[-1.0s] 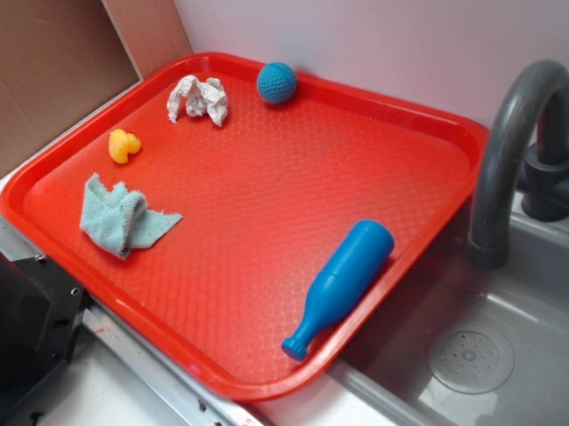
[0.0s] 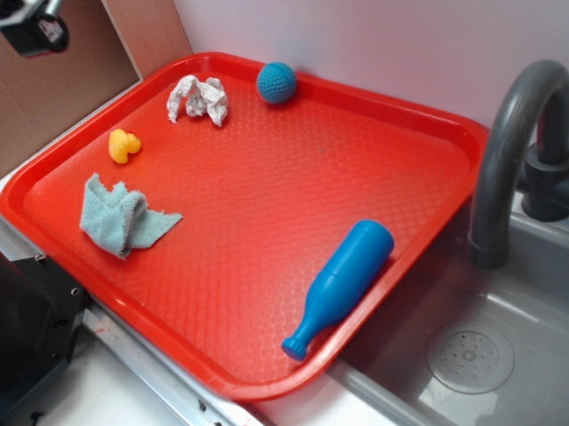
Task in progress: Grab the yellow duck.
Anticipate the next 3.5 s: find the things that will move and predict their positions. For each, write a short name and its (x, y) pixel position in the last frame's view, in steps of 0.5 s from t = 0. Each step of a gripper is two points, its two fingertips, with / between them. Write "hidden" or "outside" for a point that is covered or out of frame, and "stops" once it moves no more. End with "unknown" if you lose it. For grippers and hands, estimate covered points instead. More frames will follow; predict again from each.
yellow rubber duck: (124, 146) (124, 146) (124, 146) (124, 145) (128, 142) (132, 130) (117, 107) (95, 34)
robot's right gripper: outside/(57, 54) (43, 115)/(101, 104) (77, 139)/(133, 129) (102, 154)/(155, 147) (116, 150)/(161, 145) (128, 143)/(159, 140) (113, 111)/(143, 106) (104, 26)/(135, 17)

